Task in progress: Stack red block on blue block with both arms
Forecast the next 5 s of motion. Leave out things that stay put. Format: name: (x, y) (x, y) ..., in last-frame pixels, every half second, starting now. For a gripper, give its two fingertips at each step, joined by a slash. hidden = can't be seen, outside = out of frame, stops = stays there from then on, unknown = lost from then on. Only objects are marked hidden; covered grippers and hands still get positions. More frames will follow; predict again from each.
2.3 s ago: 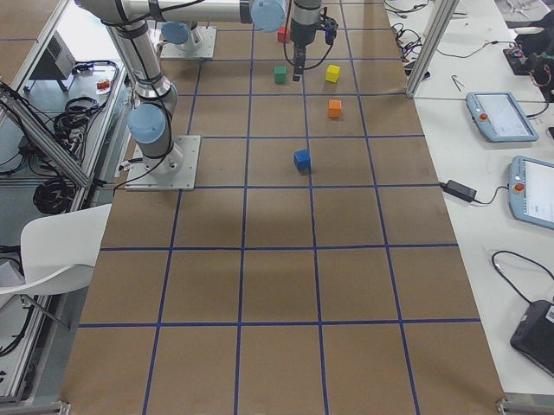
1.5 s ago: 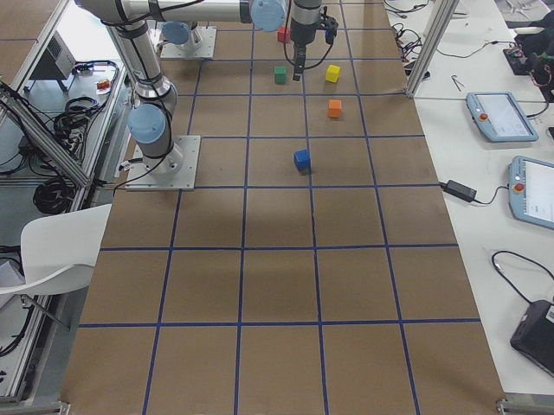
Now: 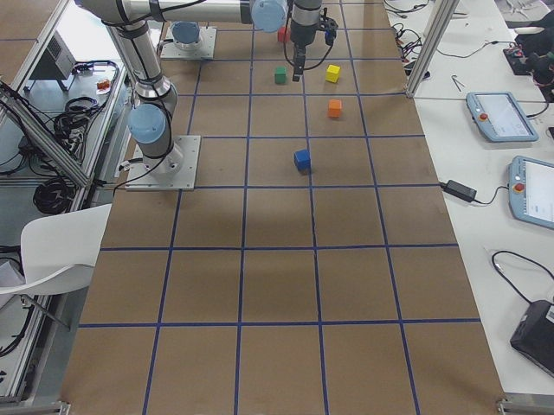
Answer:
red block: (283, 35) (283, 35) (283, 35) hidden hidden (311, 41) (309, 67) (309, 83) (310, 86) (312, 89) (313, 90)
robot's left gripper: (287, 7)/(289, 17) (285, 18)/(283, 28) (286, 25)/(281, 35) (286, 29)/(282, 36) (298, 25)/(296, 31) (312, 37)/(312, 44) (310, 66)/(310, 73) (309, 79)/(309, 86) (312, 79)/(312, 88) (317, 56)/(317, 67) (314, 11)/(315, 21)

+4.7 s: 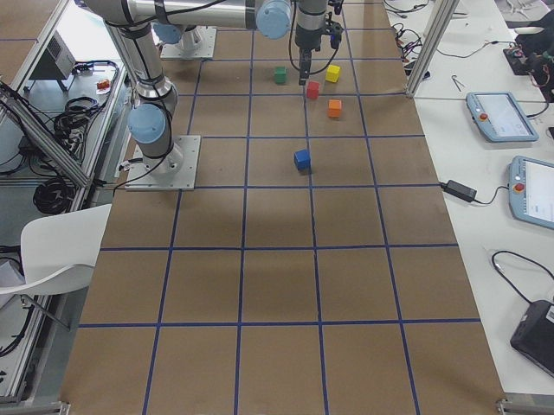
red block: (313, 90) (313, 90) (313, 90) (313, 90) (313, 90) (313, 90) (313, 90) (319, 89) (320, 100) (314, 121) (307, 141)
robot's left gripper: (318, 41)/(318, 51) outside/(311, 6) outside stops
robot's right gripper: (302, 67)/(302, 85) (309, 70)/(309, 87) (324, 70)/(324, 87) (325, 70)/(324, 85) (320, 75)/(319, 90) (316, 79)/(314, 93) (314, 87)/(312, 95) (322, 84)/(320, 92) (325, 99)/(325, 109) (316, 125)/(318, 137) (306, 142)/(311, 153)

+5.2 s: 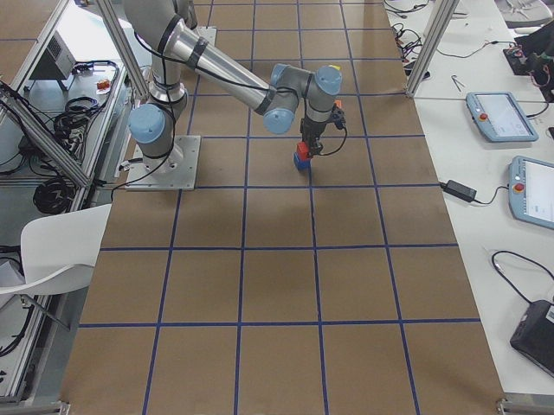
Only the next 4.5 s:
robot's right gripper: (304, 146)/(309, 157) (302, 147)/(307, 157) (301, 146)/(305, 156) (301, 146)/(305, 156) (301, 144)/(307, 157) (301, 136)/(309, 154) (302, 112)/(307, 131) (301, 77)/(302, 95) (301, 71)/(300, 88) (301, 71)/(300, 88)

